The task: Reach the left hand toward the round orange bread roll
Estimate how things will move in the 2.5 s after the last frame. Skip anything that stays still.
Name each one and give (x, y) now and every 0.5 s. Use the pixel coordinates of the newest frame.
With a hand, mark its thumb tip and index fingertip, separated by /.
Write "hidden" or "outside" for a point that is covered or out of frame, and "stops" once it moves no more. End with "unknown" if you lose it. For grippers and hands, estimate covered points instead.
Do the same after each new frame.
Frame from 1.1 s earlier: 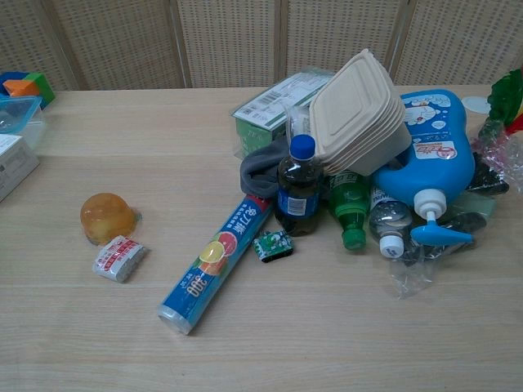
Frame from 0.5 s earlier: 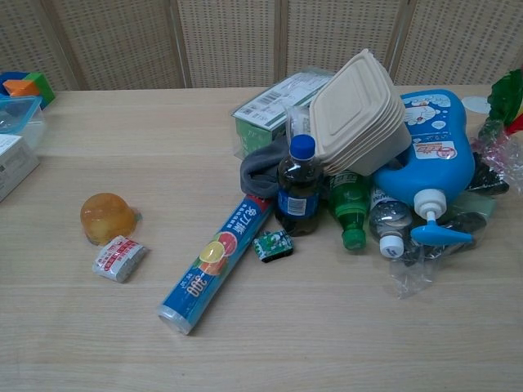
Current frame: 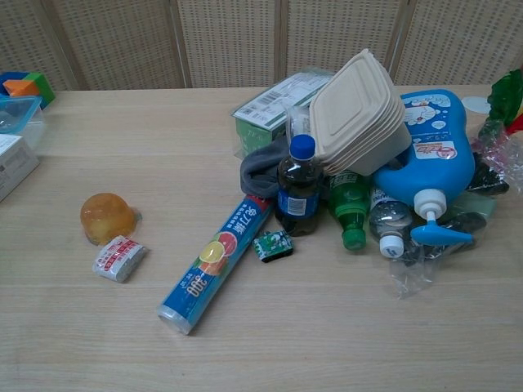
round orange bread roll: (109, 218) (109, 218) (109, 218) (107, 218) (104, 213) (104, 197)
left robot hand: outside (9, 229)/(48, 145) (71, 238)/(109, 168) (96, 244)/(129, 193) (98, 236)/(127, 198) (108, 216)/(127, 182)

